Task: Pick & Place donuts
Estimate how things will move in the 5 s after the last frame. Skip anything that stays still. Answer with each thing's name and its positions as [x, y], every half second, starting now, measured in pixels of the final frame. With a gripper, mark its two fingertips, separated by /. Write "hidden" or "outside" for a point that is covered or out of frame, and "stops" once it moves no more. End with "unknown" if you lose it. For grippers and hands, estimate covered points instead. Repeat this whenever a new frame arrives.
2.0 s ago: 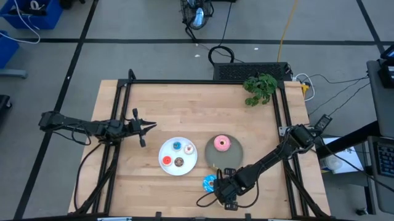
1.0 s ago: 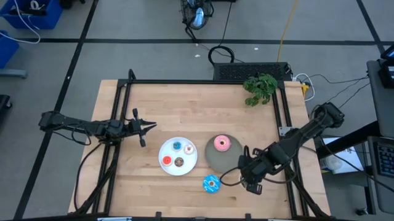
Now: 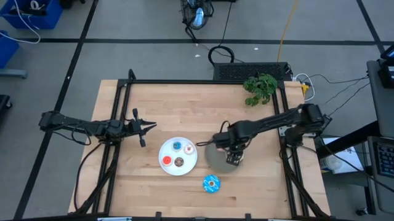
robot's right gripper: [237, 150]/[237, 150] [235, 153]/[235, 152] [233, 154]/[233, 152] [234, 158]/[235, 152] [238, 159]/[240, 150] [231, 155]/[233, 146] [221, 165]/[221, 164] [209, 172]/[209, 172] [203, 180]/[203, 180] [202, 164]/[202, 164] [203, 171]/[203, 168]

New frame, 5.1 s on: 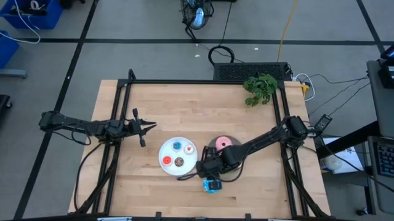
large blue donut: [211, 184] [211, 184] [211, 184] [211, 183] [213, 176] [216, 166] [223, 162] [221, 161] [218, 159] stops
robot's right gripper: [205, 174]/[205, 168] [206, 184]/[204, 172] [209, 183]/[207, 172] [210, 184]/[208, 174] [208, 177]/[208, 176] [217, 162]/[217, 162] [225, 158]/[225, 158] [218, 157]/[218, 157] [215, 159]/[215, 158] [220, 157]/[220, 156] [218, 156]/[219, 152]

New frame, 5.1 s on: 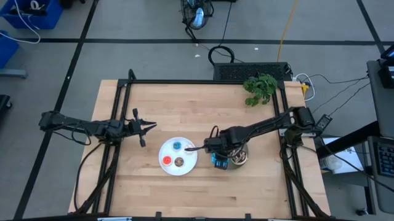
robot's left gripper: [157, 123]/[158, 125] [157, 123]/[158, 125] [157, 121]/[157, 123] [156, 117]/[156, 118] [157, 122]/[157, 123] [156, 126]/[156, 126] [153, 128]/[153, 128] [151, 131]/[151, 131] [154, 133]/[154, 133] [155, 129]/[155, 129] [157, 127]/[157, 127]
robot's right gripper: [219, 157]/[220, 152] [223, 159]/[225, 149] [226, 141]/[227, 134] [241, 140]/[241, 140] [254, 133]/[254, 133] [251, 130]/[251, 130] [253, 132]/[253, 132] [251, 138]/[251, 138] [248, 134]/[248, 134] [247, 127]/[247, 127] [247, 128]/[247, 128]

